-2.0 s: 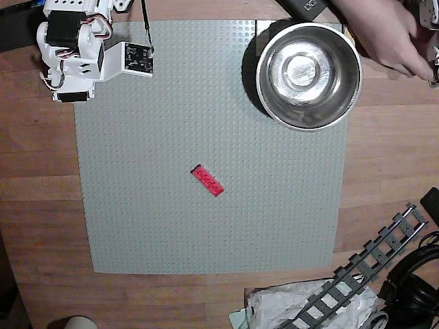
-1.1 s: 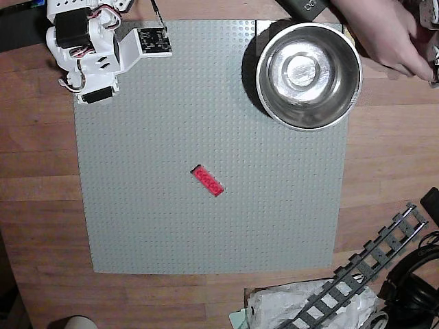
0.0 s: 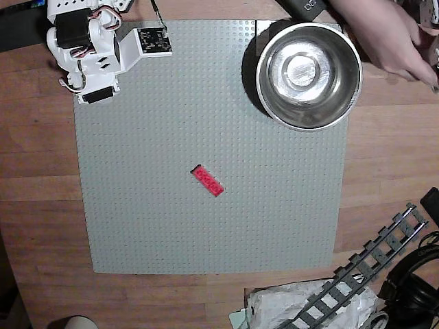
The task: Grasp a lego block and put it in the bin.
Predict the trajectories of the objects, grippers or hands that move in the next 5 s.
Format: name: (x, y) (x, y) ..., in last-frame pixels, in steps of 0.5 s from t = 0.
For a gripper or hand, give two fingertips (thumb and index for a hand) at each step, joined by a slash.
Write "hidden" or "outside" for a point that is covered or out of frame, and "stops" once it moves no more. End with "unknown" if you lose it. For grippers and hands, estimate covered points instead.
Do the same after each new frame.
white robot gripper: (106, 103)/(106, 99) (105, 132)/(104, 127) (133, 158)/(132, 154) (190, 171)/(189, 167) (209, 197)/(209, 192) (208, 197)/(213, 184) (204, 191)/(224, 168) (204, 189)/(224, 170) (204, 188)/(224, 171) (206, 189)/(223, 174) (210, 191)/(221, 179)
human hand: (436, 85)/(416, 80) (438, 101)/(431, 94) outside outside outside outside outside outside outside outside outside

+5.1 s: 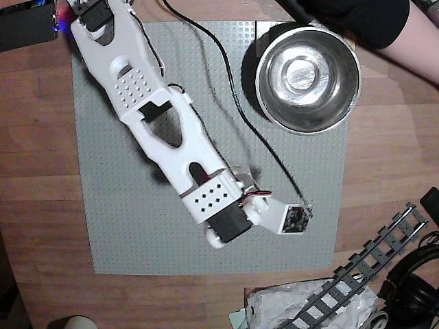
red lego brick: (214, 184) hidden hidden hidden hidden (291, 77) (289, 84) stops
white robot gripper: (211, 191)/(221, 180) (248, 150)/(255, 138) (290, 93)/(289, 79) (293, 89)/(288, 74) (296, 85)/(287, 70) (303, 95)/(296, 77) (265, 162)/(262, 143) (166, 193)/(163, 175) (100, 150)/(101, 141) (87, 126)/(87, 121) (95, 105)/(95, 101)
human hand: outside outside outside outside outside outside outside outside outside (436, 90)/(427, 89) (429, 81)/(413, 75)

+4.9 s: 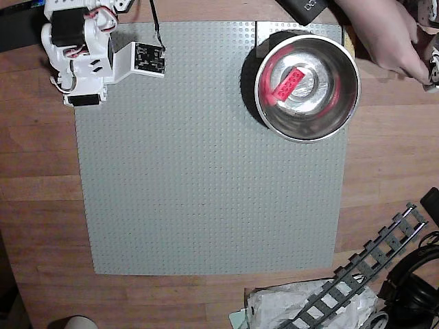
red lego brick: (289, 84) (289, 84) (289, 84) (289, 84) (293, 72) (296, 64) stops
round steel bowl: (307, 88) (307, 88) (307, 88) (307, 88) (312, 78) (316, 71) stops
white robot gripper: (93, 107)/(93, 103) (102, 97)/(101, 93) stops
human hand: (428, 82)/(412, 76) (432, 78)/(414, 71) (431, 75)/(411, 67) (353, 56)/(336, 56) (329, 40)/(314, 40) outside outside outside outside outside outside

